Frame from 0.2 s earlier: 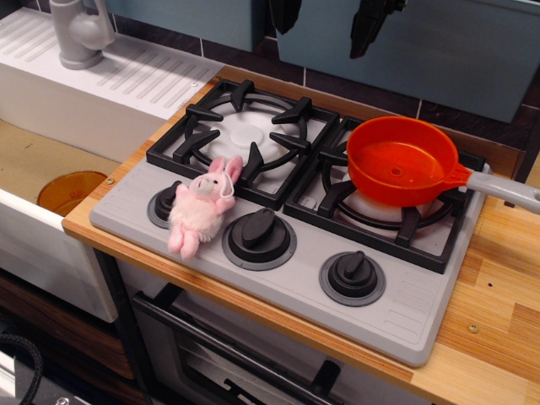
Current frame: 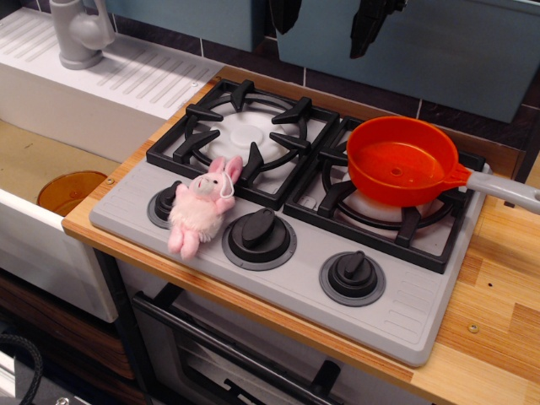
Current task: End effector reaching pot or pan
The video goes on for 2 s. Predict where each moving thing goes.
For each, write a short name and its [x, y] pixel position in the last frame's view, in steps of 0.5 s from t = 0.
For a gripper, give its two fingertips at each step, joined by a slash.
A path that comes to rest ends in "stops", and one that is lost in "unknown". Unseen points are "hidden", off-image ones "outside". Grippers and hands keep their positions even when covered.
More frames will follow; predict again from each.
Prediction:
black robot gripper: [283, 33]/[356, 57] [303, 64]/[373, 88] [316, 100]/[383, 124] [321, 132]/[386, 153] [326, 148]/[390, 166]

